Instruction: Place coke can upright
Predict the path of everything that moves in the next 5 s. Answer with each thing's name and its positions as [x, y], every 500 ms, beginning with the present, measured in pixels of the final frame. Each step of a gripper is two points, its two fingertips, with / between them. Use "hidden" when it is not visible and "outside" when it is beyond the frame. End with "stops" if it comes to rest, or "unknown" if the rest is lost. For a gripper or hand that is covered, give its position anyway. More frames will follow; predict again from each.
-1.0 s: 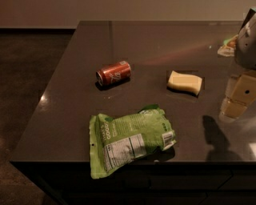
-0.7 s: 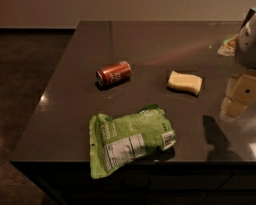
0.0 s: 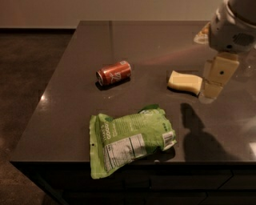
red coke can: [114, 74] [114, 74] [114, 74] [114, 74] [114, 74] [114, 74] [114, 74] [114, 74] [114, 74] [114, 74] [113, 67]
robot gripper: [206, 100]/[197, 40] [186, 91]/[174, 36] [164, 84]/[152, 34] [147, 81]/[131, 35] [132, 82]/[112, 42] [127, 84]/[105, 48] [125, 87]/[102, 53] [121, 88]/[100, 58] [114, 86]/[101, 65] [110, 83]/[102, 67] [109, 75]/[101, 59]

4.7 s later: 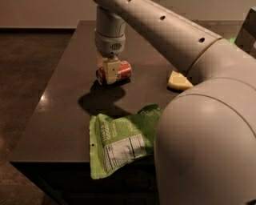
red coke can: [114, 73] [112, 65] [107, 58] [101, 54] [97, 52] [94, 52] [94, 53] [94, 53] [95, 54] [97, 55] [99, 56]
robot gripper: [110, 82]/[102, 66] [108, 72]/[101, 55] [101, 64]/[96, 46] [94, 57]/[91, 40] [88, 53]/[89, 39] [84, 50]/[88, 38] [84, 49]/[90, 38] [85, 49]/[93, 38] [87, 50]/[95, 39] [90, 51]/[97, 41] [91, 53]/[101, 41]

